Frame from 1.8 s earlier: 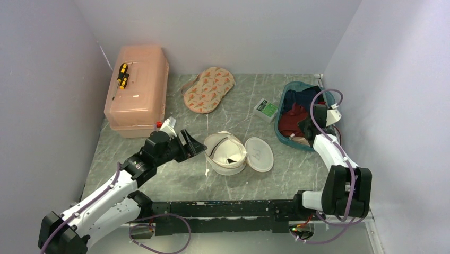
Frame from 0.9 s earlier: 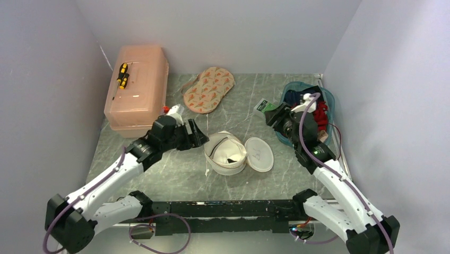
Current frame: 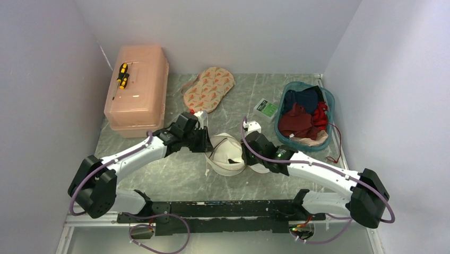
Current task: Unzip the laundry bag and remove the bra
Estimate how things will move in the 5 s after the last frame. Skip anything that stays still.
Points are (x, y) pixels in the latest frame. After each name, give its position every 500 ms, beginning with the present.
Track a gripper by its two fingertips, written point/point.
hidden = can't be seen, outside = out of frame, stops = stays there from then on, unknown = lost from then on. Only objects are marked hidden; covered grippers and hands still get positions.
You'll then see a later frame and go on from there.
white mesh laundry bag with round lid: (237, 154) (226, 142) (223, 147) (224, 146) (226, 145) (228, 145) (233, 145) (231, 145) (230, 145) (226, 148) (223, 151)
white bra with black trim: (227, 152) (222, 140) (219, 149) stops
robot's left gripper: (211, 150)/(214, 150) (208, 137)/(208, 137) (204, 153)/(204, 153) (209, 147)/(209, 147) (210, 150)/(210, 150) (210, 152)/(210, 152) (214, 156)/(214, 156) (214, 158)/(214, 158) (214, 159)/(214, 159) (210, 152)/(210, 152) (208, 137)/(208, 137)
robot's right gripper: (243, 157)/(246, 156) (241, 142)/(241, 142) (239, 152)/(243, 150) (231, 152)/(240, 147) (226, 149)/(234, 147) (222, 152)/(234, 149) (224, 158)/(238, 155) (220, 152)/(232, 152) (225, 153)/(226, 153) (229, 149)/(229, 149) (228, 158)/(229, 158)

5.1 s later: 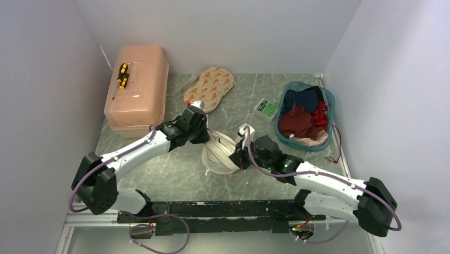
white mesh laundry bag with round lid: (222, 152) (229, 152) (231, 152) (233, 153) (234, 153) (233, 152) (231, 152) (231, 149) (226, 145) (225, 142) (226, 138)
white bra with black trim: (223, 148) (228, 147) (232, 146) (235, 143) (233, 140) (233, 137) (227, 139) (230, 132) (234, 131) stops
robot's left gripper: (208, 138)/(209, 138) (209, 148)/(209, 148) (210, 150)/(211, 150) (213, 153)/(215, 153) (219, 155)/(221, 155) (211, 151)/(213, 151) (213, 152)/(213, 152) (210, 151)/(210, 151) (197, 147)/(212, 147) (189, 144)/(204, 139) (176, 146)/(195, 141)
robot's right gripper: (228, 158)/(228, 158) (235, 148)/(236, 148) (241, 144)/(242, 144) (244, 139)/(244, 139) (239, 134)/(240, 134) (244, 135)/(244, 135) (235, 139)/(235, 139) (238, 130)/(238, 131) (242, 130)/(243, 130) stops

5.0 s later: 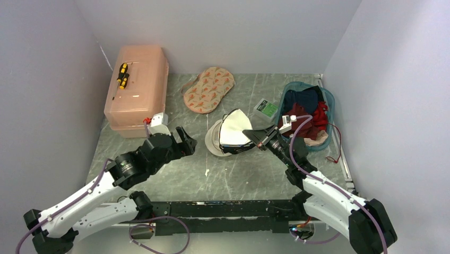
robot's left gripper: (177, 145)/(196, 141) (204, 137)/(217, 134) (213, 129)/(220, 134) (223, 131)/(227, 137) (215, 131)/(221, 137) (219, 131)/(223, 138) (223, 132)/(225, 139) (219, 131)/(224, 137) (224, 130)/(228, 135) (227, 131)/(227, 132) (228, 126)/(228, 126)
robot's right gripper: (244, 131)/(244, 131) (244, 129)/(244, 129) (243, 131)/(243, 131) (242, 131)/(242, 131) (243, 128)/(242, 128) (242, 126)/(242, 127) (239, 126)/(239, 126) (239, 121)/(239, 121) (236, 122)/(236, 122) (235, 122)/(237, 123) (252, 125)/(262, 122)

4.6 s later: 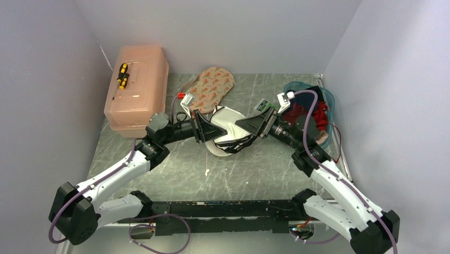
white bra with black trim: (231, 128) (234, 126) (237, 124) (250, 113) (267, 101) (289, 86) (311, 99) (315, 92) (313, 99) (312, 105) (312, 106)
robot's left gripper: (227, 131)/(227, 131) (230, 124)/(230, 124) (233, 124)/(233, 124) (234, 124)/(234, 125) (213, 121)/(220, 124) (185, 136)/(199, 131) (185, 151)/(198, 145) (185, 154)/(198, 147) (187, 154)/(200, 147) stops
robot's right gripper: (236, 121)/(241, 123) (250, 131)/(258, 128) (244, 127)/(250, 125) (244, 122)/(245, 122) (269, 104)/(269, 103) (291, 93)/(291, 93) (323, 105)/(323, 106) (320, 97)/(321, 97) (314, 106)/(315, 108) (314, 103)/(321, 119) (315, 82)/(322, 90)

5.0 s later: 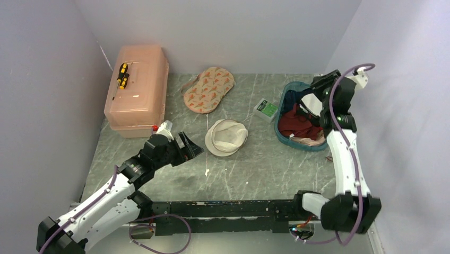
white mesh laundry bag with round lid: (226, 138) (226, 138) (226, 138) (226, 138) (226, 138) (225, 138) (216, 141) (211, 137) (222, 146) (213, 158) (202, 154)
robot's left gripper: (189, 156)/(203, 149) (186, 155)/(200, 148) (184, 150)/(199, 143) (195, 131)/(213, 130) (207, 135)/(223, 137) (211, 138)/(211, 138) (204, 139)/(204, 139) (219, 111)/(219, 111) (203, 143)/(203, 143) (187, 157)/(187, 157) (171, 149)/(171, 149)
robot's right gripper: (315, 79)/(321, 86) (308, 102)/(311, 110) (290, 76)/(298, 86) (251, 125)/(262, 128) (251, 146)/(262, 148) (249, 147)/(262, 150) (239, 141)/(250, 142) (245, 132)/(256, 133) (257, 132)/(271, 134) (240, 143)/(253, 144) (245, 138)/(258, 138)

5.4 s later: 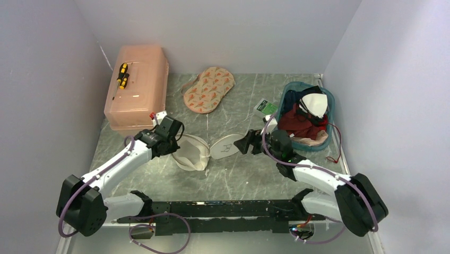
white mesh laundry bag with round lid: (205, 151) (204, 149) (203, 149) (203, 149) (201, 150) (201, 151) (201, 149) (200, 148) (200, 147) (217, 130) (221, 137)
robot's left gripper: (172, 148)/(172, 148) (172, 151)/(172, 151) (172, 152)/(172, 152) (172, 155)/(172, 155) (174, 155)/(174, 155) (175, 158)/(175, 158) (177, 158)/(177, 158) (176, 161)/(176, 161) (176, 162)/(176, 162) (193, 131)/(193, 131) (206, 130)/(206, 130)
robot's right gripper: (234, 142)/(247, 140) (231, 143)/(242, 142) (225, 141)/(234, 140) (229, 143)/(241, 146) (221, 144)/(230, 150) (214, 155)/(224, 164) (210, 147)/(217, 157) (222, 144)/(223, 145) (223, 137)/(223, 138) (240, 118)/(241, 118) (242, 127)/(242, 127)

